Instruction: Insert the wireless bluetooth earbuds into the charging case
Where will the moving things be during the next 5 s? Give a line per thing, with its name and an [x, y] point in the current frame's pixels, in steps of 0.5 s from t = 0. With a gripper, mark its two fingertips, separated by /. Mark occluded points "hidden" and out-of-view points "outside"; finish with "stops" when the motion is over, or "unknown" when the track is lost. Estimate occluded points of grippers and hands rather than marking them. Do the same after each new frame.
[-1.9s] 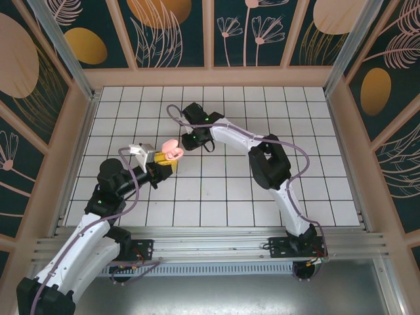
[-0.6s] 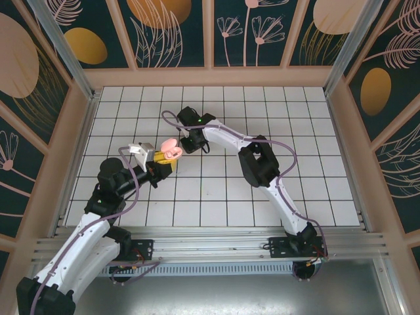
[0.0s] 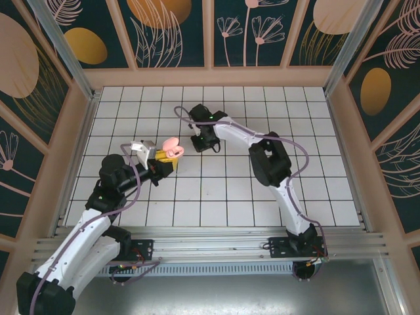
pink charging case: [173, 148] [181, 152] [198, 143] [211, 138] [216, 140] [215, 143] stops
pink earbud: [171, 154] [178, 156] [195, 147] [208, 142] [212, 144] [211, 148] stops
pink earbud: hidden hidden hidden hidden [222, 142] [220, 145] [219, 148] [219, 149] [219, 150] hidden hidden
robot's left gripper: [171, 154]/[175, 158] [179, 157]/[183, 161] [195, 145]/[197, 149] [210, 143]/[212, 147] [214, 146]/[216, 150] [213, 148]/[215, 153] [214, 151]/[215, 156] stops
robot's right gripper: [199, 148]/[203, 147] [209, 134]/[213, 133] [226, 125]/[229, 125] [231, 127]/[234, 126] [227, 141]/[229, 141] [221, 144]/[223, 144] [220, 146]/[221, 145] stops

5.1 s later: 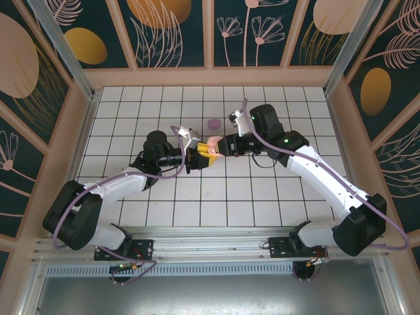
pink charging case: [216, 146] [216, 147] [218, 146] [218, 148] [217, 147] [216, 145] [220, 141] [230, 134] [232, 136] [220, 154] [212, 168]
robot's left gripper: [214, 151]/[216, 156] [214, 152]/[216, 157] [215, 151]/[217, 156] [215, 151]/[216, 156] [215, 148]/[216, 154] [214, 146]/[215, 152] [213, 144]/[215, 150] [209, 138]/[214, 154] [196, 140]/[207, 156] [180, 145]/[194, 157] [176, 143]/[190, 155]
robot's right gripper: [217, 147]/[223, 145] [220, 145]/[226, 143] [223, 133]/[229, 131] [220, 141]/[222, 140] [228, 142]/[236, 142] [221, 143]/[226, 148] [219, 145]/[221, 147] [220, 141]/[222, 143] [243, 137]/[246, 140] [215, 167]/[219, 169] [212, 167]/[218, 170]

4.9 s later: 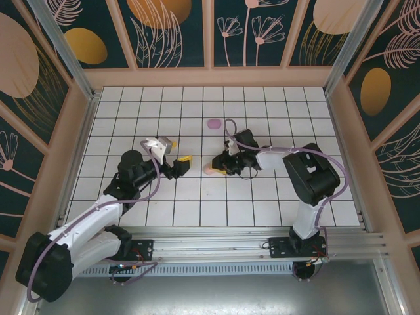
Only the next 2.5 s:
robot's left gripper: [177, 144]/[191, 156] [161, 135]/[181, 145] [135, 135]/[159, 138] [124, 152]/[148, 152] [112, 149]/[136, 146] [111, 142]/[135, 139]
robot's right gripper: [212, 167]/[216, 170] [220, 155]/[231, 159] [265, 133]/[287, 138] [289, 147]/[312, 153] [291, 146]/[314, 152] [286, 140]/[308, 145]

